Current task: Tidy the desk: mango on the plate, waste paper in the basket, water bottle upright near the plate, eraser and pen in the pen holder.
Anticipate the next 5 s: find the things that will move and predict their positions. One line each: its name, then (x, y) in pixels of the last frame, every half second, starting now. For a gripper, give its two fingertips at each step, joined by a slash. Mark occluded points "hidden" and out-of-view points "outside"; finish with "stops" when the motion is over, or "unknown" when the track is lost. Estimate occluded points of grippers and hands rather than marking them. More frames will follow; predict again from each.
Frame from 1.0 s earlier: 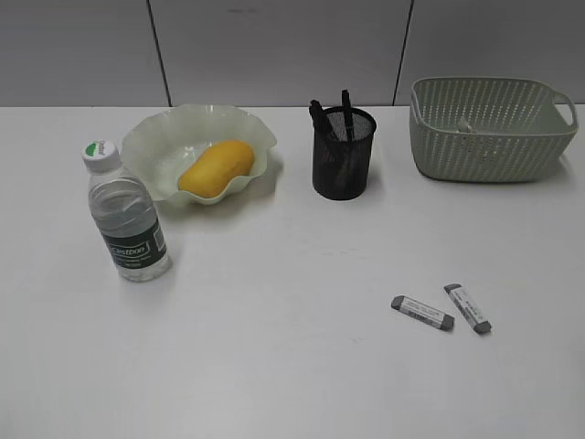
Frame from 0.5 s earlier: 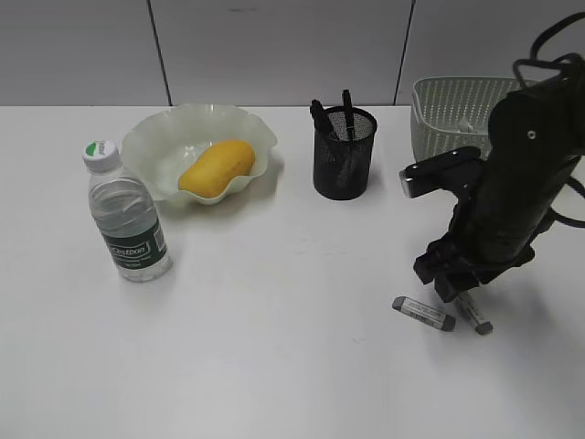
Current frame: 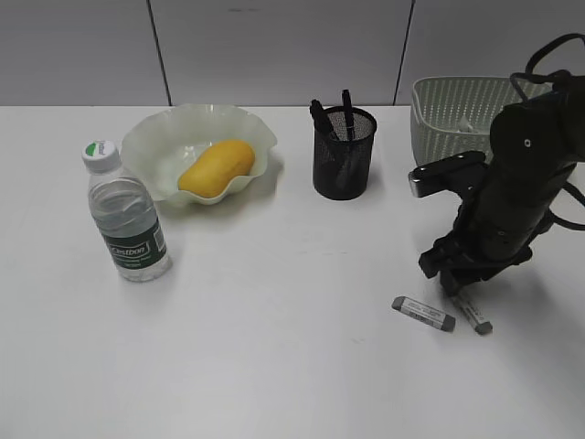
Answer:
grey and white eraser: (467, 308) (465, 302) (410, 142) (364, 86) (344, 131) hidden hidden hidden hidden hidden hidden
grey and white eraser: (423, 313) (423, 313) (423, 313) (423, 313) (423, 313) (423, 313) (423, 313) (423, 313) (423, 313) (423, 313) (439, 287)
robot's left gripper: outside outside outside outside outside outside outside (273, 199)/(279, 240) (417, 280)/(417, 314) (426, 300)/(427, 331) (435, 305)/(438, 317)
robot's right gripper: (450, 288)/(481, 276) (447, 291)/(468, 284) (404, 89)/(417, 86) (358, 71)/(369, 68) (372, 71)/(414, 61) outside outside stops

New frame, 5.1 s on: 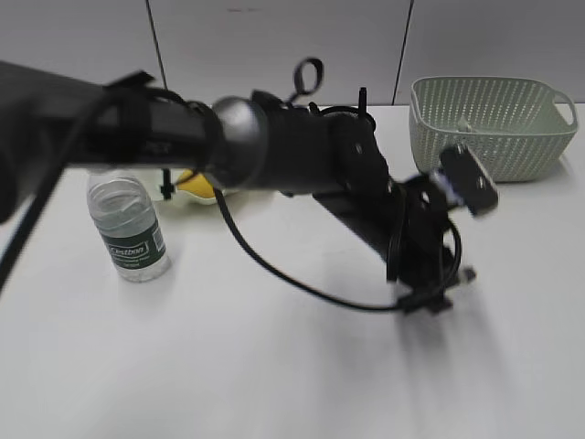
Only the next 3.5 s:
grey and white eraser: (442, 281) (376, 74) (349, 129) (350, 145) stops
robot's left gripper: (444, 270)/(449, 281) (358, 51)/(368, 55) (342, 77)/(362, 86) (368, 51)/(387, 60) (136, 138)/(155, 147) outside stops

